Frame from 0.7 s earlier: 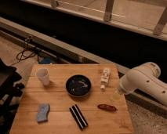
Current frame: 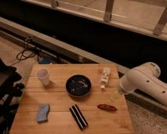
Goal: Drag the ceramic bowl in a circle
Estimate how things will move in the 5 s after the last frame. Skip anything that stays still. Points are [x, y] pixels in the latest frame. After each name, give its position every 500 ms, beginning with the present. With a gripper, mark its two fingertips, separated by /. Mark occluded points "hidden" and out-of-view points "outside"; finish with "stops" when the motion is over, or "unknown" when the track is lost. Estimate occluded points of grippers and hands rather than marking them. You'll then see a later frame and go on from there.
robot's right gripper: [112, 99]/[119, 83] [112, 99]/[119, 83] [112, 99]/[119, 83] [110, 97]/[117, 80] [107, 93]/[114, 77] [105, 89]/[111, 73] [104, 87]/[110, 71] [102, 87]/[107, 71] [101, 86]/[106, 70] [99, 86]/[103, 70] [84, 90]/[85, 74]

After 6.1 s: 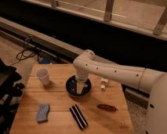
black ceramic bowl: [79, 86] [79, 86] [79, 86] [80, 85] [80, 85] [81, 84] [82, 83] [83, 82] [82, 82] [81, 81] [80, 81]
robot's right gripper: [79, 92]/[81, 77] [78, 93]/[80, 78] [79, 93]/[80, 78] [81, 99]/[83, 84] [83, 104]/[85, 88] [83, 102]/[85, 88] [83, 97]/[84, 91] [84, 93]/[84, 92] [81, 93]/[81, 91] [79, 92]/[79, 91] [77, 93]/[78, 88]

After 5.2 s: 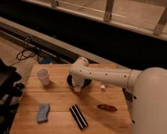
black ceramic bowl: [79, 81] [78, 80] [78, 80] [78, 81] [75, 75] [73, 69] [80, 70] [83, 73] [82, 77] [82, 74] [83, 72]
robot's right gripper: [77, 95]/[77, 86] [76, 95]/[76, 84] [75, 92]/[75, 88] [76, 91]/[76, 90] [74, 87]/[74, 86] [70, 77]/[70, 76] [76, 79]/[76, 78] [83, 81]/[83, 80] [77, 88]/[77, 87] [68, 87]/[68, 87] [75, 82]/[75, 81]

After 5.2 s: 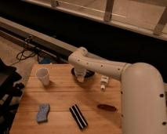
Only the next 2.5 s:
black ceramic bowl: [83, 72] [83, 75] [80, 79] [67, 76] [68, 73] [80, 70]
robot's right gripper: [81, 82]/[81, 81] [88, 87]/[88, 86] [78, 88]/[78, 88] [65, 86]/[65, 85] [67, 82]/[67, 81] [81, 80]/[82, 79]

